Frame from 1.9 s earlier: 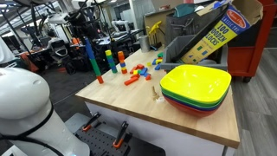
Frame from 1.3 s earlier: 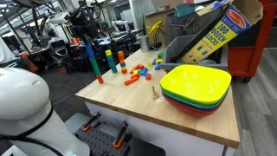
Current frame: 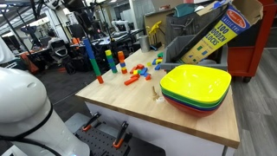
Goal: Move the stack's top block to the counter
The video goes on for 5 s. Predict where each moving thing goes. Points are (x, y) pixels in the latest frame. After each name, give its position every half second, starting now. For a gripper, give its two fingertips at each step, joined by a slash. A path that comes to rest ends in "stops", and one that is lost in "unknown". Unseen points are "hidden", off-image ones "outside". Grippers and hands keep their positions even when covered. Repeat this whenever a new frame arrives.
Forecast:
blue cylinder block: (87, 43) (87, 43) (87, 43) (87, 43) (87, 43) (87, 43) (87, 43) (87, 43) (88, 43) (98, 43) (104, 46)
gripper: (93, 34)/(87, 32) (88, 37)/(82, 35) (86, 38)/(80, 38) (92, 38)/(86, 39) (95, 39)/(90, 40) (91, 40)/(87, 41) (91, 44)/(87, 44) (89, 47)/(88, 47) (88, 46)/(87, 46) (99, 45)/(98, 44) (113, 49)/(112, 48)

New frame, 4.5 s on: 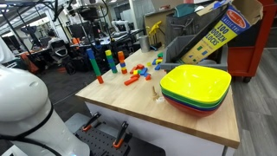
blue cylinder block: (97, 43) (104, 46) (111, 48) (118, 51) (127, 54) (139, 60) (145, 69) (148, 79) (146, 81) (143, 83) (143, 85)
gripper: (98, 45)/(97, 44) (112, 49)/(111, 47) (117, 53)/(117, 51) (117, 54)/(117, 52) (126, 57)/(127, 55) (139, 63)/(141, 61) (146, 72)/(147, 70) (147, 82)/(149, 80) (142, 87)/(145, 84) (142, 87)/(145, 84) (143, 91)/(144, 87)

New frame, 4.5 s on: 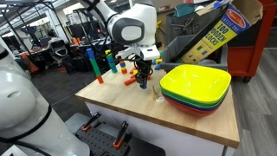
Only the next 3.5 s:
gripper: (143, 87)/(145, 84) (142, 91)/(144, 87) (140, 92)/(143, 85) (137, 81)/(141, 71) (130, 61)/(129, 53) (122, 47)/(118, 43) (115, 40)/(109, 39) (112, 33)/(104, 36)

